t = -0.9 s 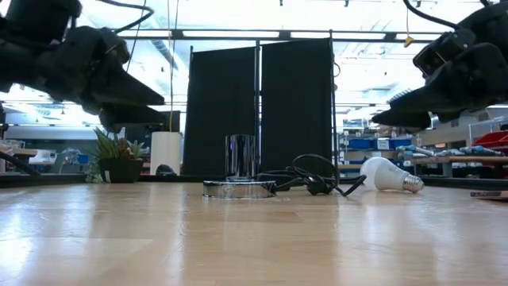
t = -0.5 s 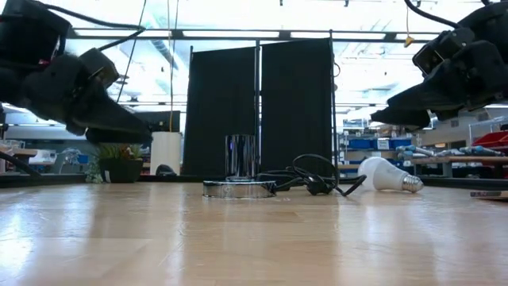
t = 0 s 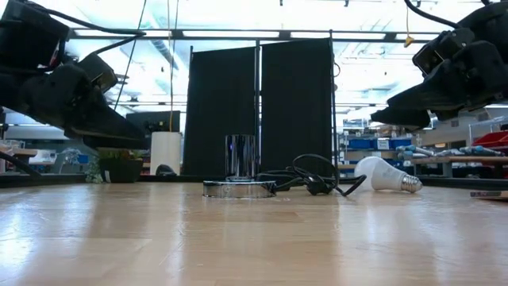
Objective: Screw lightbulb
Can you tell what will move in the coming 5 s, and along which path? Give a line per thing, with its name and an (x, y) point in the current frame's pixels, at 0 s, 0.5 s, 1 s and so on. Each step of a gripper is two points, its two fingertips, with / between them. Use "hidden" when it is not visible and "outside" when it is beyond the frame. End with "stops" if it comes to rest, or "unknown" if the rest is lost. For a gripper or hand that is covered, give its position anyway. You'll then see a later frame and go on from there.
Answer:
robot's left gripper: (149, 148)/(144, 138) (145, 145)/(141, 135) (146, 115)/(140, 96) (135, 105)/(128, 84) (134, 96)/(126, 73) (132, 82)/(123, 55) (132, 80)/(123, 53) (132, 79)/(123, 51) (116, 55)/(80, 25) (97, 54)/(43, 23) (99, 54)/(48, 23)
robot's right gripper: (387, 103)/(371, 117) (392, 109)/(375, 122) (402, 80)/(383, 98) (403, 53)/(388, 74) (403, 64)/(388, 83) (413, 57)/(393, 78) (425, 49)/(398, 73) (417, 54)/(395, 76) stops

